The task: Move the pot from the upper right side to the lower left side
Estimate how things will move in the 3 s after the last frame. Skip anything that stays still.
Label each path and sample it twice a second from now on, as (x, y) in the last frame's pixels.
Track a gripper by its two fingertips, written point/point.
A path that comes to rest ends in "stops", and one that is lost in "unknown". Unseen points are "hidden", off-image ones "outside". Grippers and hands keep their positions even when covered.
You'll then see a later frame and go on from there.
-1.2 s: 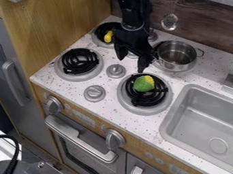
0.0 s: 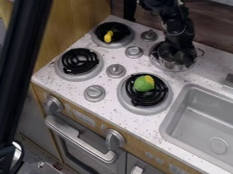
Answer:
small steel pot: (177, 56) (177, 56) (172, 56) (165, 51) (128, 43) (96, 46) (78, 53)
black robot gripper: (172, 56)/(188, 67) (174, 62)/(183, 75) (176, 68)/(181, 76) (172, 62)/(176, 65) (135, 54)/(138, 57) (105, 56)/(109, 58) (90, 61)/(94, 64)

